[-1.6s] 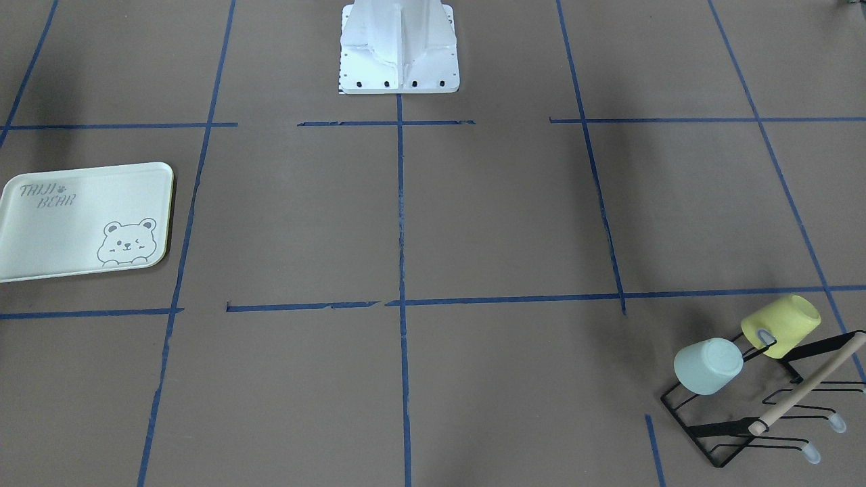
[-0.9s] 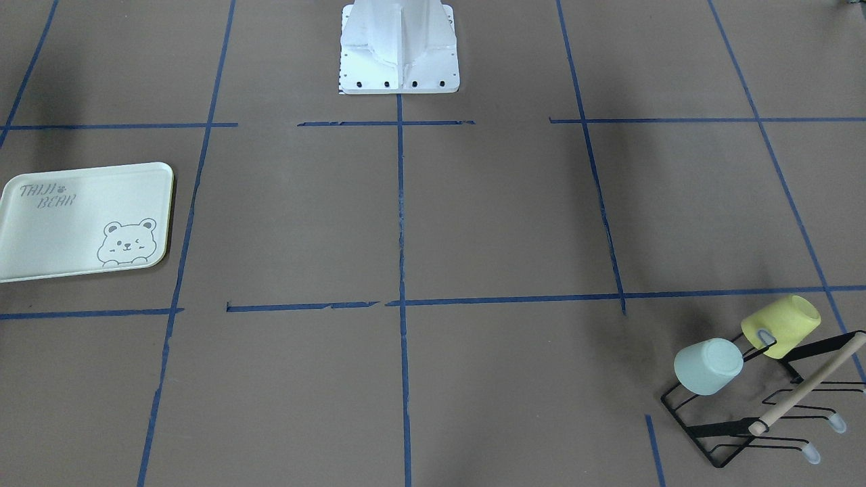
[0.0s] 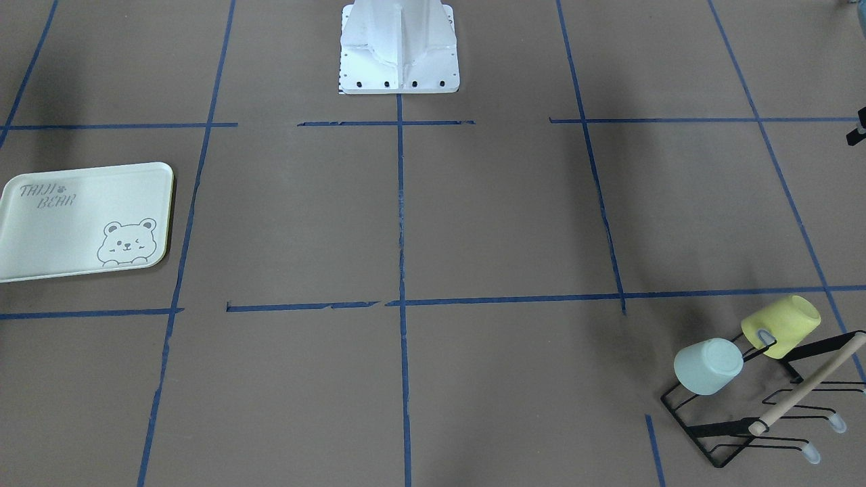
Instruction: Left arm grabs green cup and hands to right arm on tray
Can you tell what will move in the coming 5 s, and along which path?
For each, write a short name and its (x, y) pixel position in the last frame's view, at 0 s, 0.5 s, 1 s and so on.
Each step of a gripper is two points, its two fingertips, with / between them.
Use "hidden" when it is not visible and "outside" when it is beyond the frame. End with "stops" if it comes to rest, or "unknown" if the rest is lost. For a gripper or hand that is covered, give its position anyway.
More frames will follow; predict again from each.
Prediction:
pale green cup: (708, 365) (708, 365) (708, 365) (708, 365) (708, 365) (708, 365) (708, 365) (708, 366) (709, 367) (710, 368) (721, 351)
robot's left gripper: outside/(850, 141) outside/(818, 153) (820, 214)/(768, 211) (788, 281)/(730, 287) (766, 332)/(706, 345) (758, 347)/(697, 358) (756, 349)/(695, 358) (752, 355)/(692, 363) (747, 357)/(690, 363) (736, 360)/(696, 365) (751, 345)/(709, 350)

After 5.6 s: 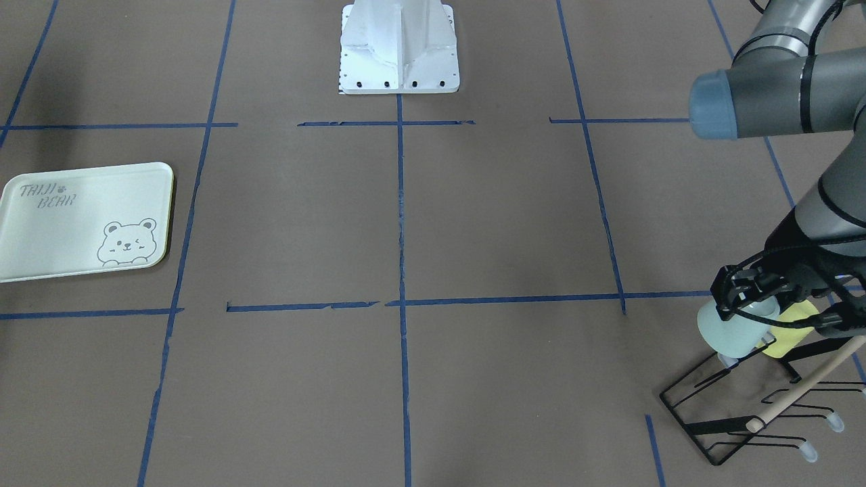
pale green cup: (737, 325) (654, 282) (558, 235) (447, 174) (382, 110) (373, 58) (366, 29) (360, 21) stops
robot's left gripper: (769, 309)/(723, 314) (737, 283)/(693, 288) (586, 222)/(551, 227) (464, 171)/(435, 168) (398, 104)/(379, 88) (389, 60)/(381, 36) (381, 42)/(377, 16) (373, 33)/(369, 7) stops
robot's right gripper: outside outside (56, 167)/(6, 186) (138, 142)/(102, 166) (208, 70)/(193, 107) outside/(262, 45) outside/(294, 22) outside/(323, 9) outside/(338, 6) outside/(345, 4) outside

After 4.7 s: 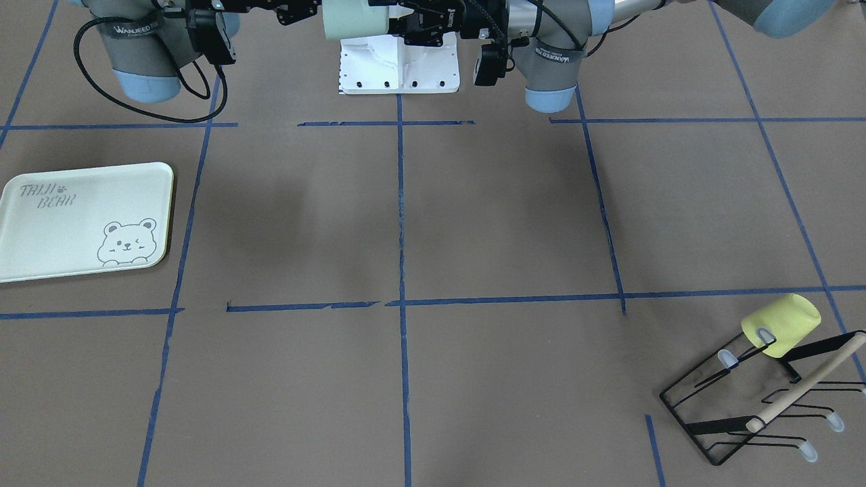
pale green cup: (356, 12) (361, 18) (360, 23) (305, 54) (197, 122) (124, 164) (68, 194) (40, 213) (56, 215) (64, 216) (72, 217)
robot's left gripper: (370, 28)/(366, 1) (377, 36)/(373, 2) (380, 43)/(377, 9) (405, 92)/(399, 64) (463, 172)/(450, 155) (571, 240)/(537, 238) (667, 229)/(617, 234) (733, 188)/(676, 192) (742, 175)/(684, 178) stops
robot's right gripper: outside outside outside (304, 26)/(304, 28) (203, 100)/(203, 102) (82, 170)/(81, 171) (34, 207)/(32, 208) (61, 195)/(59, 196) (74, 200)/(72, 200) (81, 200)/(79, 201) (95, 198)/(67, 202)

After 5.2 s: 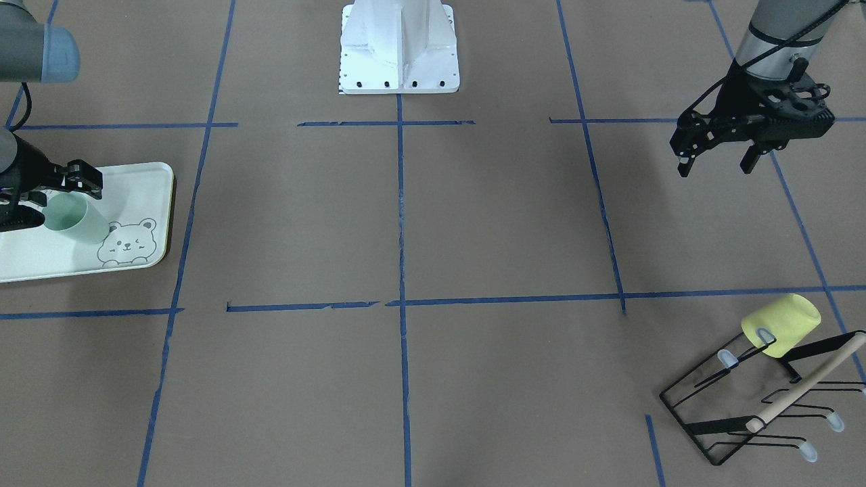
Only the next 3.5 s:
robot's left gripper: (742, 171)/(685, 174) (775, 138)/(718, 135) (865, 122)/(810, 112) outside/(836, 108) stops
robot's right gripper: (97, 195)/(52, 201) (9, 181)/outside outside outside outside outside outside outside

